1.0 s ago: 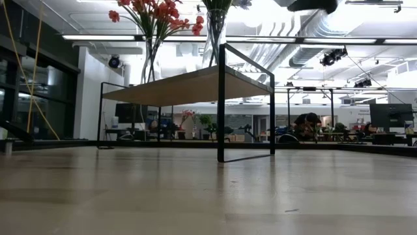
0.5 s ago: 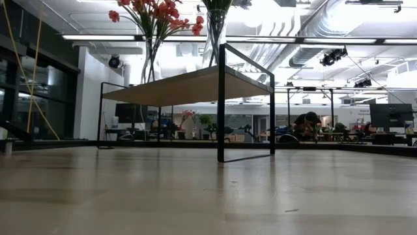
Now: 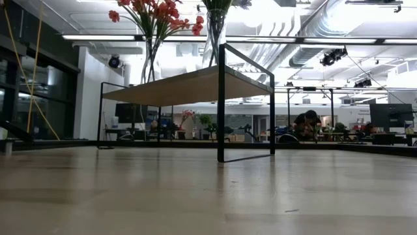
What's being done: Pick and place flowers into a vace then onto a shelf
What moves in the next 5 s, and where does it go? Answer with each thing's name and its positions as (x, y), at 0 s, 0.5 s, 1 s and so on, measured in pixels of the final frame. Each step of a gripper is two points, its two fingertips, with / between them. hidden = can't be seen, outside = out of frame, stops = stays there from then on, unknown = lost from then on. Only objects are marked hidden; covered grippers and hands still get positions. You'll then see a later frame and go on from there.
robot's left gripper: outside outside (76, 6)/outside (83, 15)/outside (88, 28)/outside (87, 17)/outside (92, 42)/outside (93, 43)/(79, 6) (100, 34)/outside (109, 47)/(97, 15) (109, 55)/(97, 24)
robot's right gripper: outside outside outside outside/(383, 13) outside/(366, 16) outside/(382, 4) outside/(358, 21) (365, 3)/(353, 26) (366, 2)/(354, 24) (354, 6)/(341, 29) (337, 27)/(325, 49)

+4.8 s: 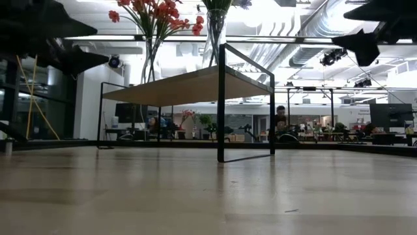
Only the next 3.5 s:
robot's left gripper: (109, 53)/(97, 21) (109, 64)/(103, 38) (110, 66)/(102, 40) stops
robot's right gripper: (344, 16)/(331, 39) (333, 36)/(321, 57) (328, 48)/(318, 67) stops

